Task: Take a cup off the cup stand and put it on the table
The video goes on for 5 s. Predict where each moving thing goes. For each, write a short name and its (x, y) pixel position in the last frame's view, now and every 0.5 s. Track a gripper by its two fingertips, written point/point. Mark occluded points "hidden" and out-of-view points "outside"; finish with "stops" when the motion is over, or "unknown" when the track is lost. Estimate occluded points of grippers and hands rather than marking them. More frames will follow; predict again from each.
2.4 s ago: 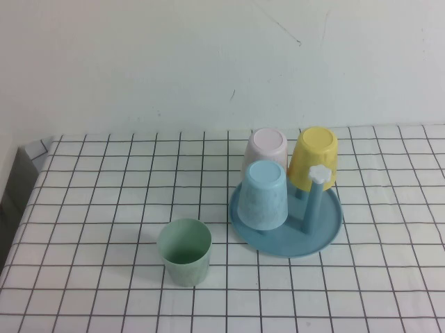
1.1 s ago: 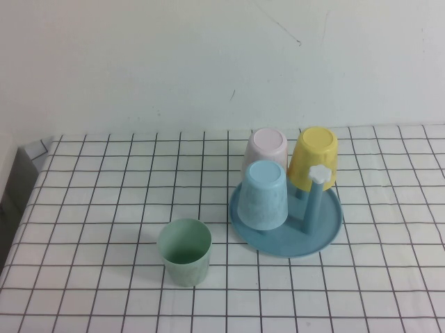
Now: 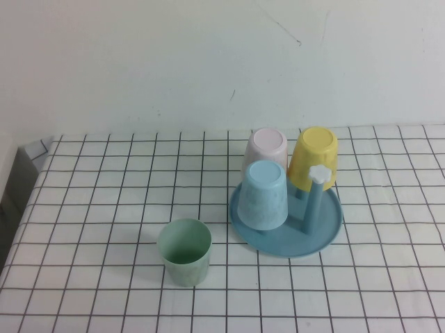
yellow cup: (314, 159) (314, 159) (314, 159) (314, 159) (314, 159) (314, 159) (314, 159) (316, 144) (330, 119) (363, 210) (391, 229)
robot's right gripper: outside outside outside (361, 125)/(372, 114) (315, 130)/(347, 106) (305, 139)/(335, 117) (303, 155)/(331, 134) (304, 157)/(328, 139) (317, 76)/(348, 55) (362, 200)/(389, 181) (407, 223)/(419, 241)

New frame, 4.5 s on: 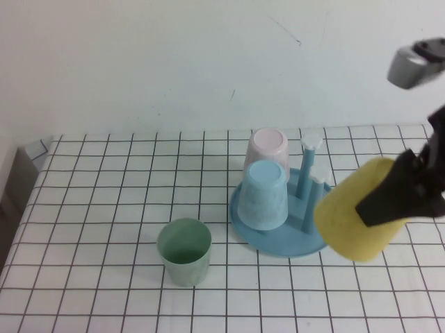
yellow cup: (363, 210) (391, 229) (389, 196) (371, 199) (359, 201) (359, 200) (359, 197) (361, 185) (364, 171) (367, 157) (367, 159)
robot's left gripper: outside outside outside outside outside outside (169, 233)/(184, 249) (297, 224)/(310, 238) (374, 196)/(393, 214) (411, 193)/(417, 197) (412, 194)/(415, 197)
robot's right gripper: (362, 200)/(389, 181) (407, 223)/(419, 241) (404, 184)/(405, 220) (380, 181)/(377, 227) (374, 185)/(372, 229) (373, 186)/(372, 227) (374, 185)/(372, 228) (377, 157)/(373, 202) (377, 153)/(373, 198) (380, 146)/(376, 183) (379, 148)/(377, 179)

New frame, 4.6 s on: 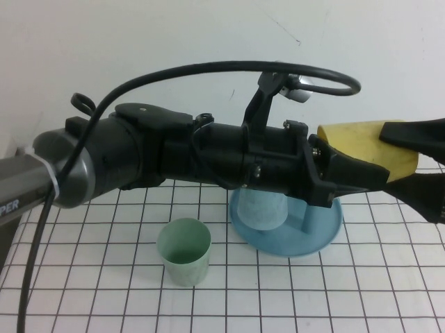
yellow cup: (367, 154) (367, 161) (366, 167) (366, 174) (239, 227) (221, 275) (226, 292) (229, 292) stops
robot's left gripper: (413, 193)/(416, 196) (412, 195)/(415, 198) (412, 194)/(414, 196) (409, 213)/(410, 214) (250, 292)/(251, 294) (247, 328)/(248, 330) outside (259, 319)/outside (288, 273)/(290, 276) (208, 331)/(209, 332) outside
robot's right gripper: (380, 146)/(377, 182) (378, 149)/(378, 178) (374, 161)/(377, 185) (421, 132)/(423, 157) (424, 158)/(432, 173) (420, 174)/(431, 185) (420, 179)/(432, 189) (419, 180)/(431, 190) (426, 172)/(437, 178) outside outside

